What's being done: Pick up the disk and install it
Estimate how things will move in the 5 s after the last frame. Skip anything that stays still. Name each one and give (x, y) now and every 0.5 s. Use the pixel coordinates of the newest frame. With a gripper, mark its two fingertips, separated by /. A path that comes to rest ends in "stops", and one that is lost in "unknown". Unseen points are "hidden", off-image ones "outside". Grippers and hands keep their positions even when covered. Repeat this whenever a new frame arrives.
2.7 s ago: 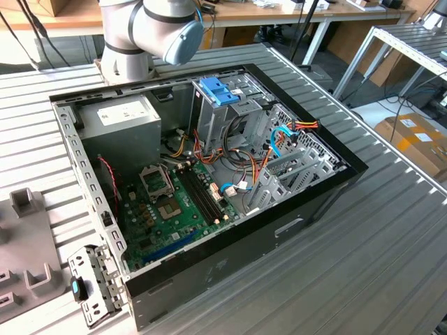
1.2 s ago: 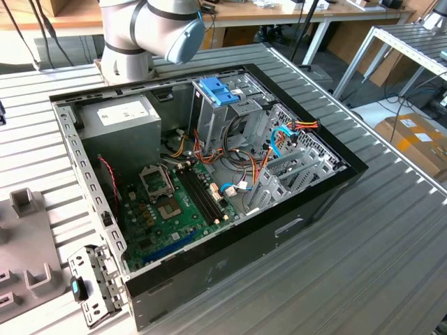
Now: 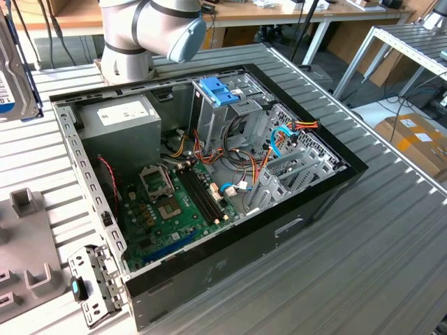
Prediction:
hard disk in blue caddy: (0, 64) (0, 62) (1, 61) (13, 59) (29, 58) (46, 56) (65, 54) (84, 52) (103, 50) (122, 47) (135, 46)
gripper: outside outside outside outside (11, 22)/(14, 33) (30, 20)/(34, 31) (51, 19)/(56, 29) (72, 18)/(77, 28) (95, 16)/(101, 26) (114, 15)/(121, 25) (131, 14)/(138, 23)

